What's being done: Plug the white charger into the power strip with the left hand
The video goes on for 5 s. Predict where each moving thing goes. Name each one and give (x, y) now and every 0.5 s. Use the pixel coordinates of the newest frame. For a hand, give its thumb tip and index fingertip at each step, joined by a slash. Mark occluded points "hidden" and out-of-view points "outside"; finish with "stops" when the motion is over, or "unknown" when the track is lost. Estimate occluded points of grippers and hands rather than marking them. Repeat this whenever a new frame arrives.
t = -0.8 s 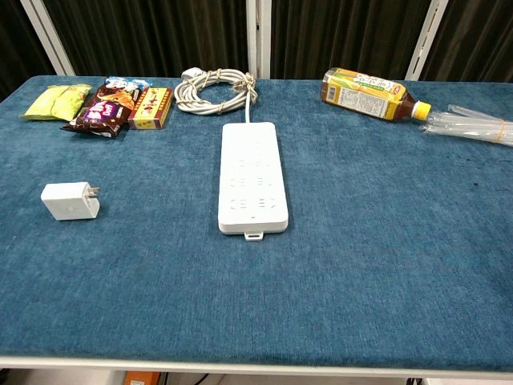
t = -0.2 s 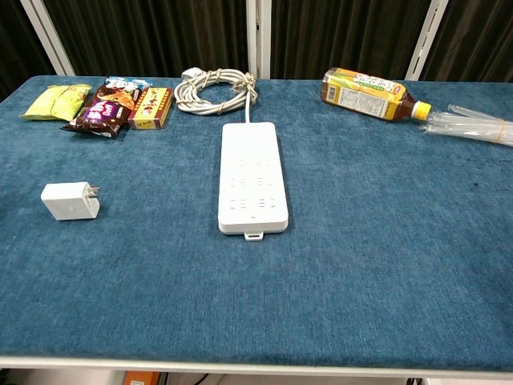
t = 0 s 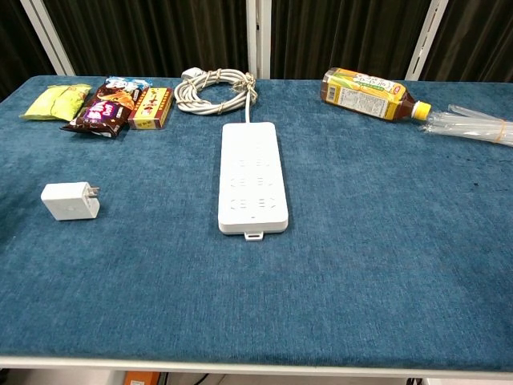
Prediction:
white charger: (71, 201) (71, 201) (91, 196) (112, 194) (117, 195) (117, 195) (117, 194) (131, 168) (183, 121) (227, 110) (231, 122)
left robot hand: outside (42, 201)/(71, 121) (67, 191)/(97, 112) (87, 183)/(120, 103) (79, 192)/(109, 119) (101, 202)/(111, 156) (113, 205)/(113, 174) (127, 177)/(123, 147) (180, 129)/(175, 100) (225, 118)/(218, 90) (230, 129)/(223, 102)

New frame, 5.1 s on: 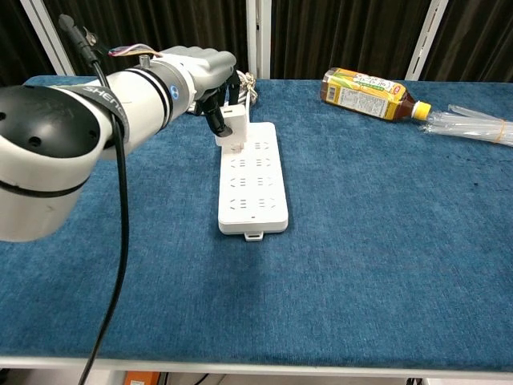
left robot hand: (229, 132)/(222, 105) (230, 134)/(223, 106) (231, 137)/(225, 109) (231, 141)/(226, 112) (232, 143)/(228, 114) (232, 145)/(232, 108) (240, 119)/(241, 88) (268, 57)/(267, 57) (285, 36)/(271, 56) (281, 49)/(270, 70) (285, 58)/(274, 78)

